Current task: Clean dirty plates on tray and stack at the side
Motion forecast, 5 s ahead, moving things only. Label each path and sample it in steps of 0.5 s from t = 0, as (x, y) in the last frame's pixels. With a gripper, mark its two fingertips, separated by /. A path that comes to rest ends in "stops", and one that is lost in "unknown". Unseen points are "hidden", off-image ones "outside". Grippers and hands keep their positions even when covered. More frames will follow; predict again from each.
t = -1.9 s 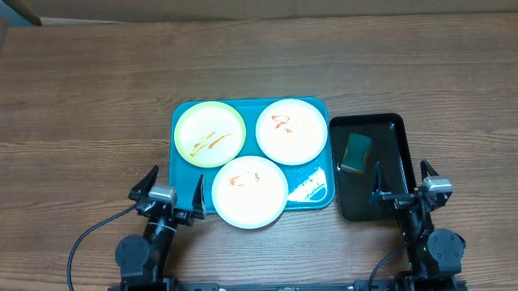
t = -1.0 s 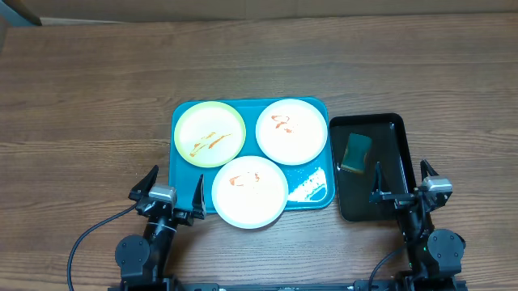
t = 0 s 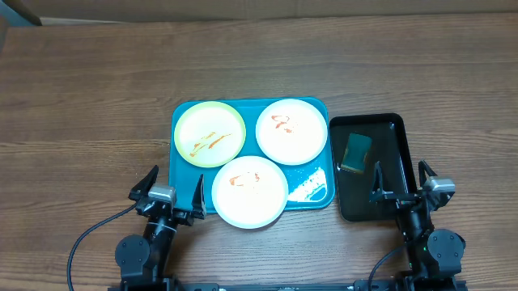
robot's left gripper: (159, 167)/(201, 176) (157, 172)/(199, 178) (149, 169)/(193, 168) (171, 172)/(203, 169) (199, 193)/(223, 191) (207, 200)/(217, 199) (212, 196)/(214, 196) stops
robot's right gripper: (378, 164)/(420, 163) (381, 160)/(423, 164) (378, 149)/(420, 158) (369, 142)/(409, 151) (366, 143)/(405, 152) (366, 143)/(405, 152) (366, 143)/(405, 152) (366, 143)/(405, 152) (367, 141)/(397, 147) (355, 139)/(381, 146) (346, 153)/(371, 159)

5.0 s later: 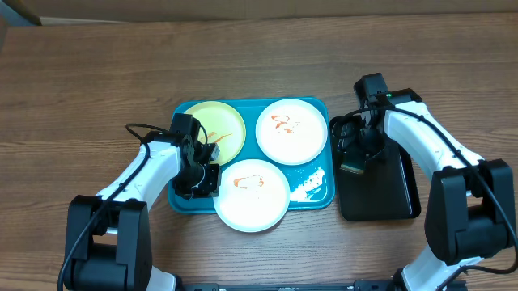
green and yellow sponge: (356, 153) (356, 153) (356, 154) (355, 155) (355, 158) (357, 155) (356, 146) (300, 159) (257, 176) (237, 183) (236, 183)
robot's right gripper: (346, 153)/(371, 159) (345, 148)/(369, 154) (347, 152)/(368, 158) (355, 157)/(362, 159) (359, 162)/(360, 162) (364, 164)/(364, 164) (363, 147)/(363, 147) (302, 160)/(302, 160) (249, 182)/(249, 182) (240, 184)/(240, 184) (238, 181)/(238, 181)

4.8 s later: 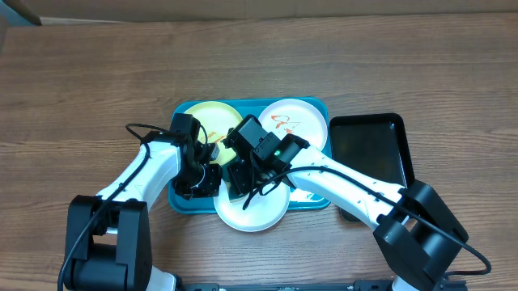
green and yellow sponge: (236, 181) (236, 185) (236, 189) (236, 193) (249, 180) (255, 181) (248, 186) (254, 187) (270, 182) (257, 181) (236, 184)
robot's right gripper: (238, 182)/(238, 182) (240, 183)/(240, 183) (240, 184)/(240, 184) (241, 194)/(241, 194) (249, 184)/(249, 184) (272, 185)/(273, 185) (241, 186)/(241, 186) (262, 188)/(262, 188) (274, 185)/(274, 185) (265, 182)/(266, 182) (241, 187)/(241, 187)

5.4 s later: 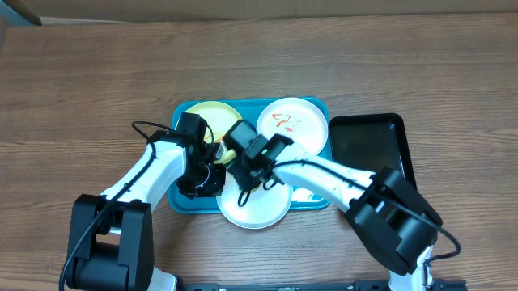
white plate: (254, 192) (258, 199) (253, 192) (246, 186) (254, 173) (305, 135) (358, 127) (365, 126) (363, 121) (356, 118) (318, 121)
green and yellow sponge: (247, 174) (274, 175) (293, 163) (344, 153) (373, 153) (406, 148) (420, 153) (419, 154) (419, 154) (419, 154) (414, 152)
robot's left gripper: (219, 195)/(219, 195) (222, 195)/(222, 195) (216, 193)/(216, 193) (208, 178)/(208, 178) (208, 168)/(208, 168) (262, 118)/(263, 118) (324, 112)/(324, 112) (334, 101)/(334, 101) (334, 99)/(334, 99) (338, 98)/(338, 98) (305, 101)/(305, 101)
robot's right gripper: (250, 175)/(250, 175) (277, 180)/(277, 180) (299, 164)/(299, 164) (358, 150)/(358, 150) (377, 157)/(377, 157) (424, 150)/(424, 150) (427, 155)/(427, 155) (426, 157)/(426, 157) (426, 157)/(426, 157) (426, 157)/(426, 157) (424, 151)/(424, 151)

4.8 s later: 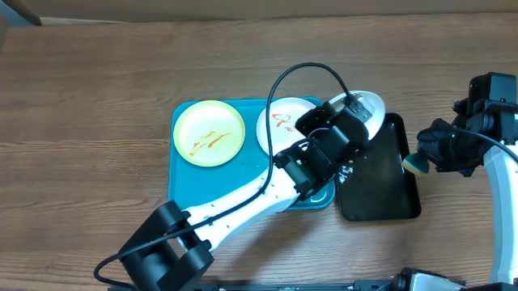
white plate: (350, 120) (268, 121) (184, 119) (130, 135) (118, 150) stops
yellow-green plate: (209, 133) (209, 133) (209, 133) (209, 133) (209, 133) (209, 133) (209, 133) (209, 133) (212, 135) (224, 145) (234, 156)
green and yellow sponge: (419, 154) (405, 147) (396, 144) (393, 144) (393, 145) (393, 147) (393, 148) (393, 149) (393, 150) (393, 148) (389, 154)
robot's left gripper: (325, 103)/(325, 103) (246, 99)/(246, 99) (144, 121)/(144, 121) (87, 156)/(87, 156) (82, 170)/(89, 163) (143, 137)/(158, 129) (168, 111)/(189, 110) (177, 108)/(200, 110) (184, 120)/(203, 122) (192, 140)/(194, 140) (203, 166)/(203, 166)
robot's right gripper: (426, 157)/(426, 157) (416, 147)/(416, 147) (399, 147)/(399, 147) (398, 146)/(399, 147) (398, 148)/(399, 148) (398, 150)/(399, 150) stops

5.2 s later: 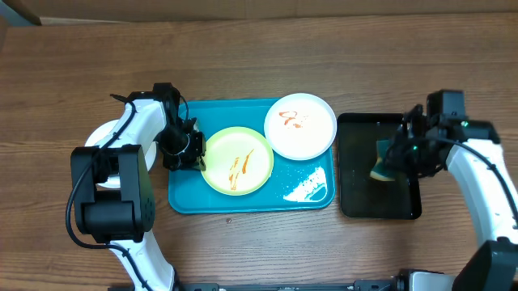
yellow-green plate: (236, 161) (246, 163) (242, 163) (241, 163) (240, 163) (245, 162) (252, 166) (252, 164) (252, 163) (251, 165) (253, 174)
white plate: (300, 127) (303, 120) (303, 120) (303, 120) (303, 120) (303, 120) (303, 116) stops
green and yellow sponge: (384, 161) (375, 181) (381, 152) (375, 154) (369, 156) (293, 140) (248, 166) (250, 166) (254, 162) (265, 152) (272, 162)
robot's left gripper: (204, 169)/(204, 169) (212, 172)/(212, 172) (208, 173)/(208, 173) (207, 173)/(207, 173) (206, 174)/(207, 174) (212, 173)/(212, 173) (219, 175)/(219, 175) stops
robot's right gripper: (388, 164)/(388, 164) (379, 185)/(379, 185) (385, 153)/(386, 153) (375, 169)/(375, 169) (372, 154)/(372, 154) (294, 142)/(294, 142) (254, 168)/(254, 168) (247, 179)/(247, 179) (270, 161)/(270, 161) (268, 147)/(268, 147) (280, 164)/(280, 164)

